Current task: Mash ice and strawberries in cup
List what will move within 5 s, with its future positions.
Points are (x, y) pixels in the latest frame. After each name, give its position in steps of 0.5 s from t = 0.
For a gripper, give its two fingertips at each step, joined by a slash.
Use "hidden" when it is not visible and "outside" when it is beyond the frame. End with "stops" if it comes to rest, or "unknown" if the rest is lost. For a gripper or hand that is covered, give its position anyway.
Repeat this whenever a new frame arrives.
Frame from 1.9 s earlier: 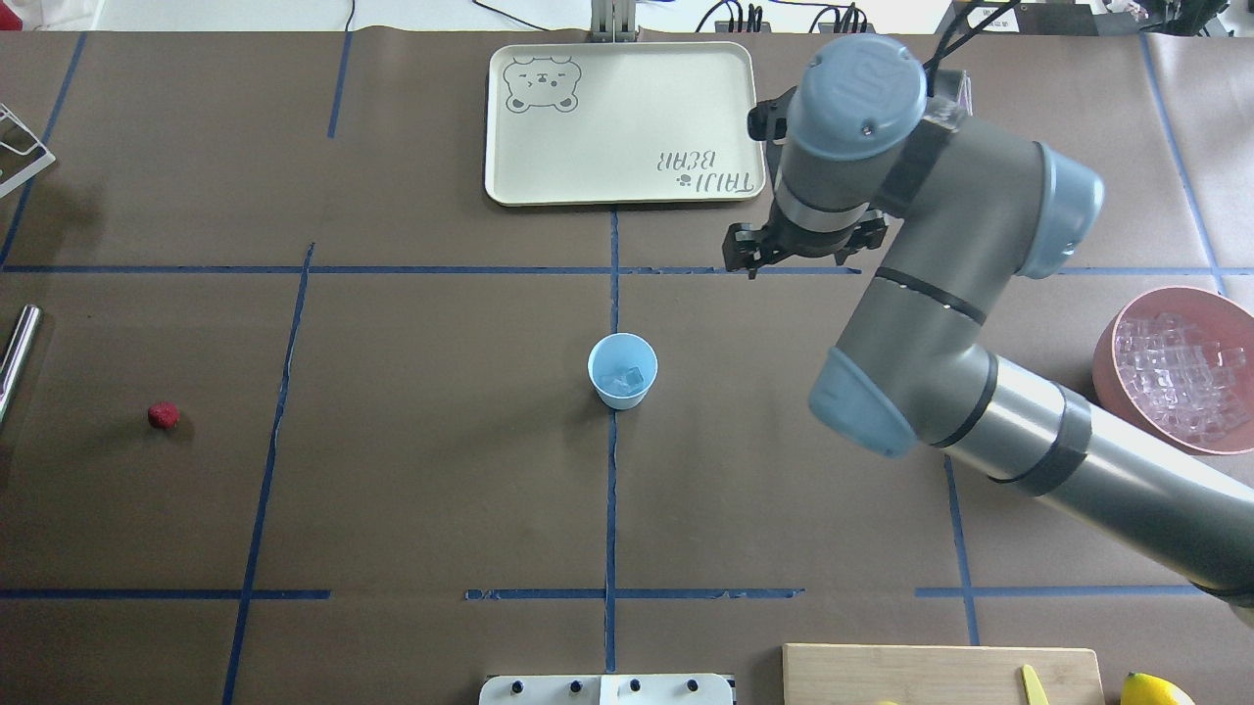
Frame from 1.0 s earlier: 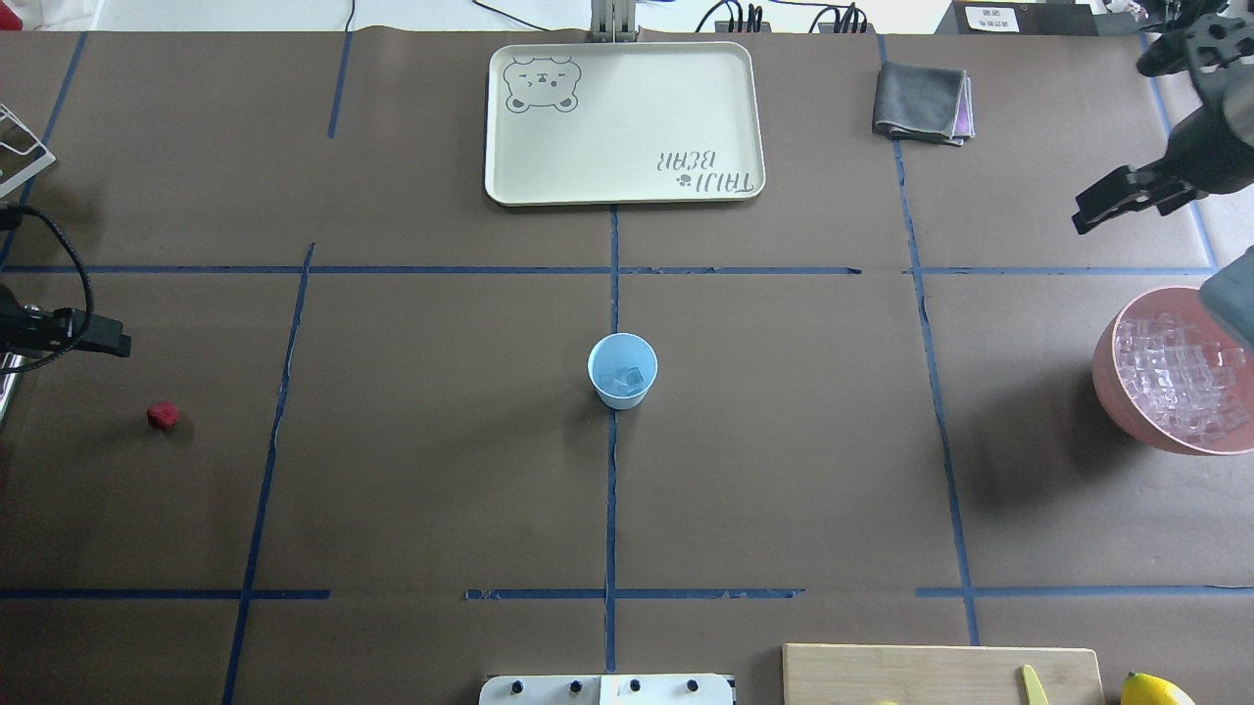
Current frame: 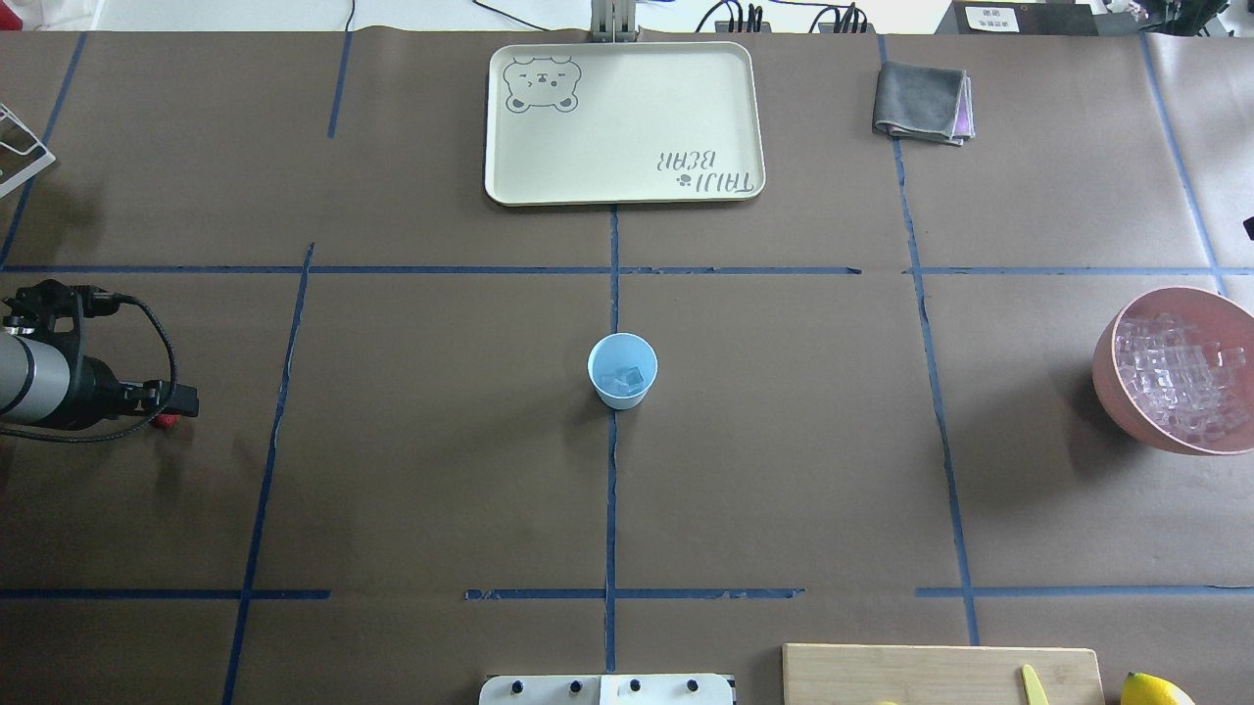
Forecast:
red strawberry: (163, 415) (163, 415) (163, 415) (163, 415) (163, 415) (216, 394) (314, 356) (411, 319) (488, 310) (545, 330) (601, 351)
robot's left gripper: (120, 410)/(194, 408) (131, 412)/(204, 410) (135, 412)/(205, 410) (134, 414)/(198, 413) (149, 413)/(188, 412) (163, 405)/(188, 404) (235, 357)/(263, 355) (374, 300)/(403, 294) (522, 320)/(549, 312) (601, 357)/(627, 349) (605, 362)/(630, 353)
robot's right gripper: (1248, 232)/outside (1252, 233)/outside (1252, 234)/outside (1252, 233)/outside (1252, 232)/outside outside outside outside outside outside outside

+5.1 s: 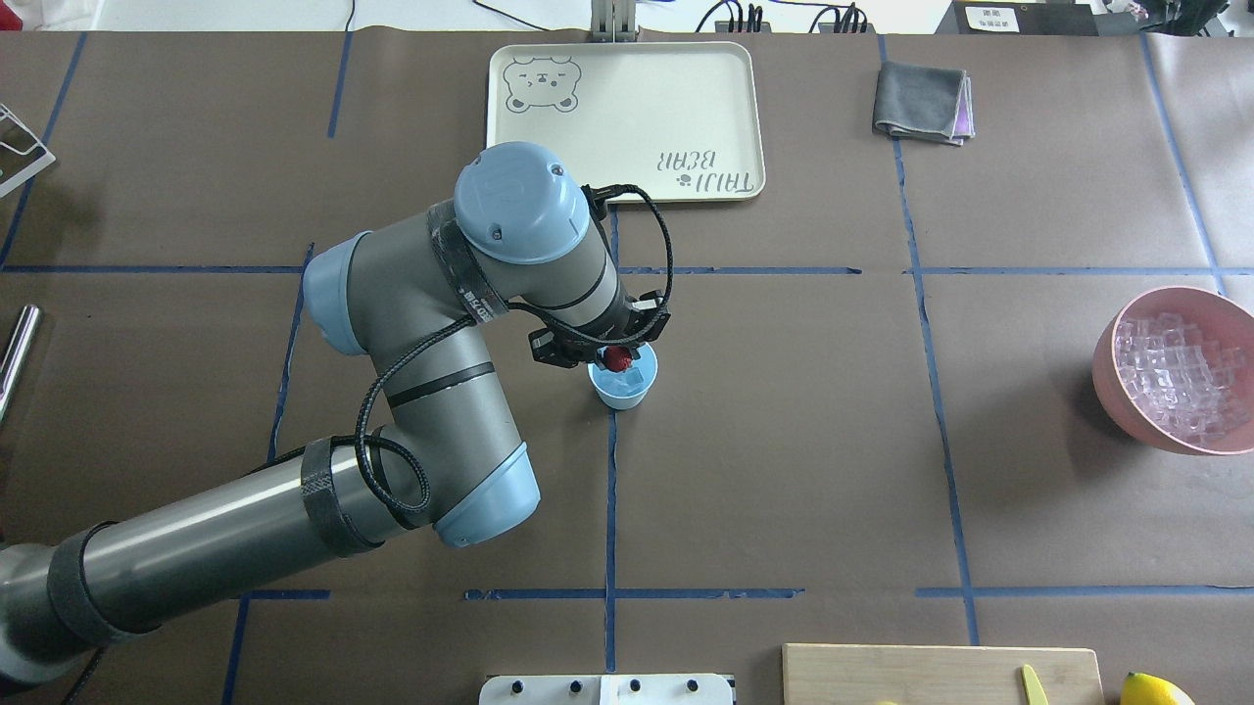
robot's left gripper: (605, 362)/(632, 353) (590, 361)/(653, 342) (560, 334)/(635, 310) (437, 282)/(512, 266) (203, 235)/(279, 228) (13, 284)/(90, 292) outside/(39, 328) outside/(43, 323) outside/(40, 329) outside/(53, 341) outside/(56, 350)

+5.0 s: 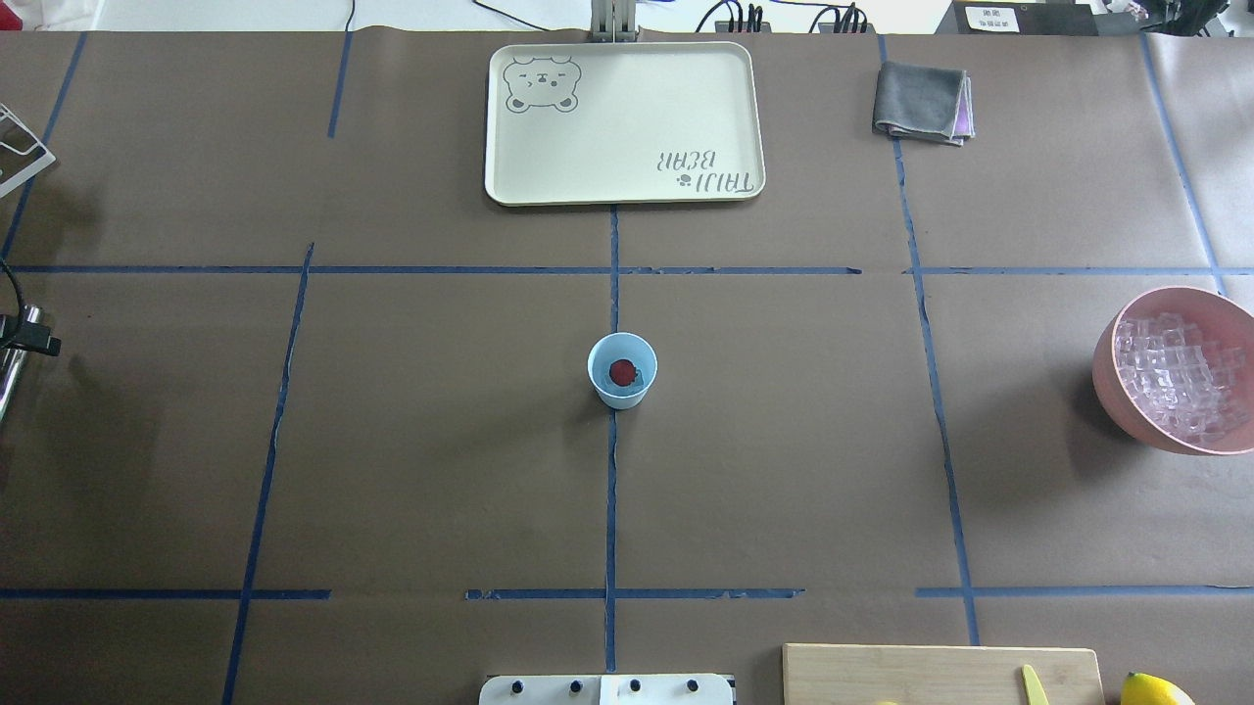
steel muddler with black tip: (8, 380) (8, 380) (9, 378) (48, 318) (98, 242) (193, 167) (321, 178) (402, 234) (476, 287) (517, 293) (550, 286)
robot's left gripper: outside/(56, 350) outside/(53, 353) (16, 352)/(40, 353) (41, 317)/(63, 318) (113, 207)/(136, 212) (203, 105)/(228, 110) (320, 109)/(346, 114) (391, 193)/(418, 199) (465, 237)/(492, 246) (508, 248)/(532, 258) (554, 248)/(578, 259)

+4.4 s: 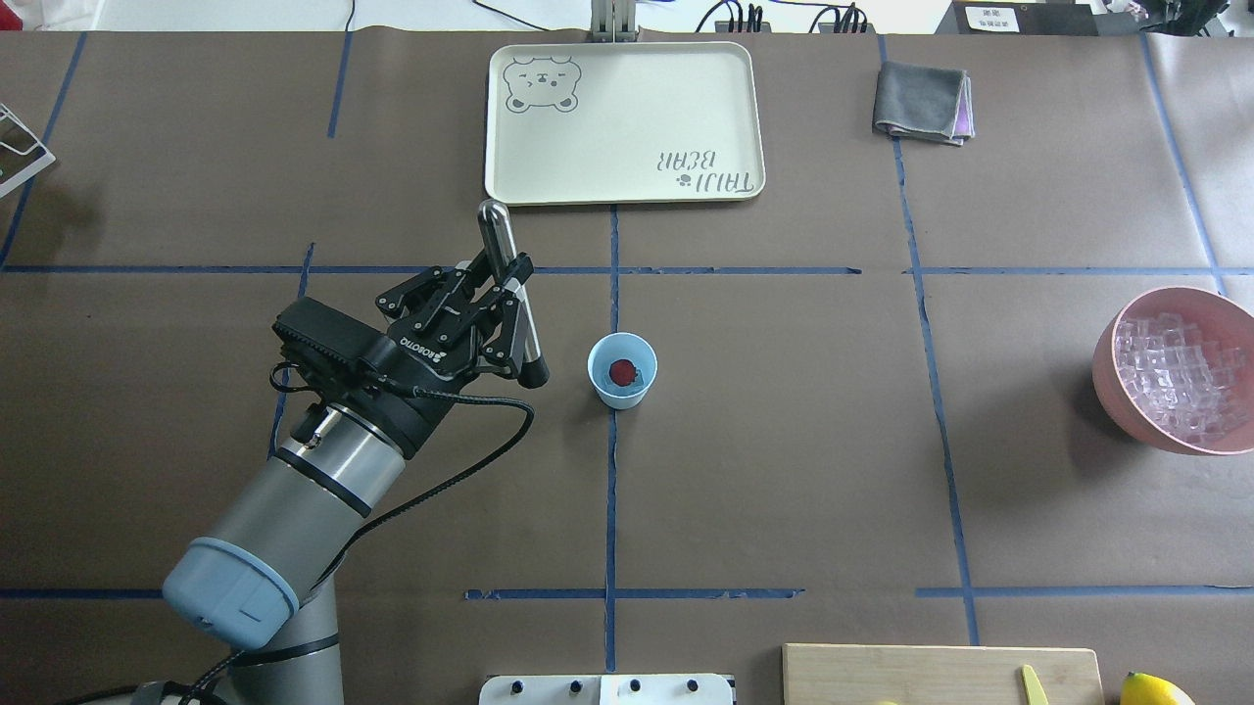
steel muddler with black tip: (513, 294) (546, 287) (580, 280) (606, 276) (608, 284) (609, 292) (607, 280) (604, 269) (591, 223) (521, 205) (422, 208)
robot's left gripper: (503, 247)/(528, 257) (550, 248)/(574, 259) (588, 235)/(612, 246) (598, 236)/(621, 246) (601, 245)/(624, 254) (602, 253)/(624, 262) (604, 256)/(626, 265) (602, 235)/(625, 245) (586, 180)/(612, 191) (524, 148)/(548, 154) (418, 158)/(434, 159)

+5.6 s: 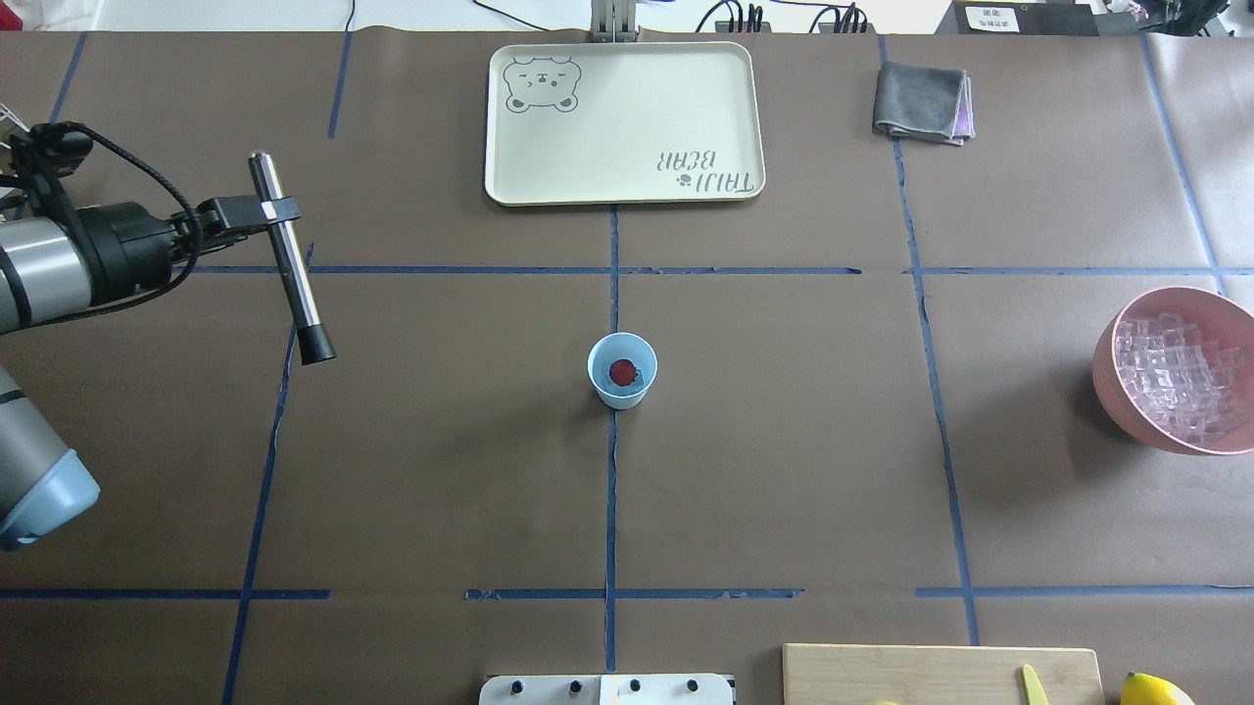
steel muddler with black tip: (288, 259) (143, 290) (70, 315) (4, 341) hidden (0, 352) (1, 371) (5, 388) stops
robot's left gripper: (283, 216)/(295, 209) (146, 254)/(161, 243) (52, 291)/(72, 286) outside/(8, 325) outside outside/(5, 340) outside/(23, 353) (4, 361)/(27, 362) outside/(36, 366) outside/(32, 363) outside

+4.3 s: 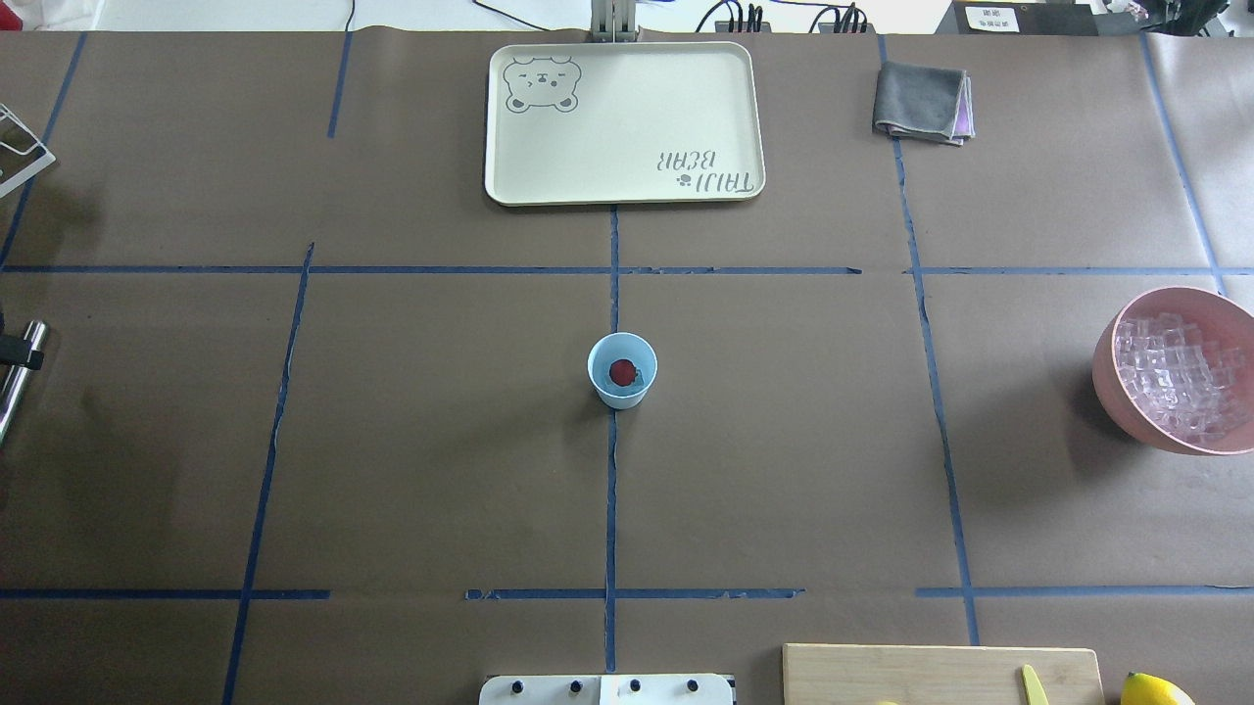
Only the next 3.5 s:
robot's left gripper: outside/(38, 364) outside outside outside outside stops

